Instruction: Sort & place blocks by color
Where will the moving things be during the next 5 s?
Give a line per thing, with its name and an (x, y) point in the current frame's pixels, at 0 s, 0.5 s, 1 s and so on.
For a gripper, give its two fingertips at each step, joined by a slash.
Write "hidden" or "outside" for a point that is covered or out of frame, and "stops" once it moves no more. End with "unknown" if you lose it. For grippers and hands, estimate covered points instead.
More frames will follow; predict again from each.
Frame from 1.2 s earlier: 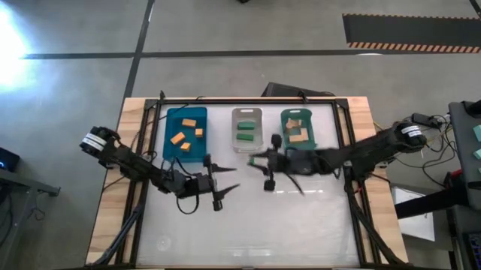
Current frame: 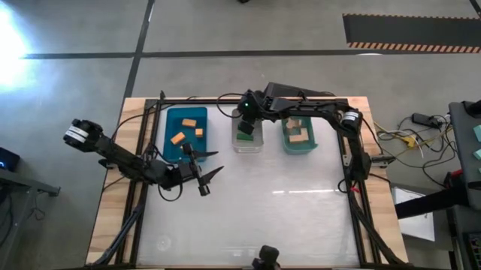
robot's left gripper: (218, 153)/(223, 165) (218, 153)/(223, 166) (218, 153)/(223, 166) (218, 153)/(223, 166) (218, 153)/(223, 165) (218, 153)/(223, 166) (218, 154)/(223, 167) (206, 160)/(208, 170) (199, 162)/(199, 162) (195, 161)/(195, 161) (191, 157)/(191, 157)
robot's right gripper: (244, 114)/(246, 110) (244, 114)/(246, 110) (244, 114)/(246, 110) (245, 115)/(247, 111) (244, 117)/(248, 109) (253, 128)/(256, 120) (256, 172)/(257, 165) (273, 163)/(274, 158) (286, 153)/(286, 151) (293, 154)/(293, 152) (296, 154)/(297, 153)

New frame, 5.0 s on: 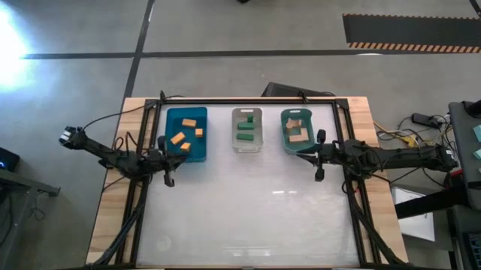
robot's left gripper: (191, 157)/(191, 157) (190, 157)/(190, 157) (190, 156)/(190, 156) (191, 156)/(191, 157) (192, 158)/(192, 158) (193, 159)/(194, 159) (194, 160)/(195, 161) (195, 161)/(195, 162) (196, 163)/(196, 163) (198, 164)/(198, 165) (199, 167)/(199, 167)

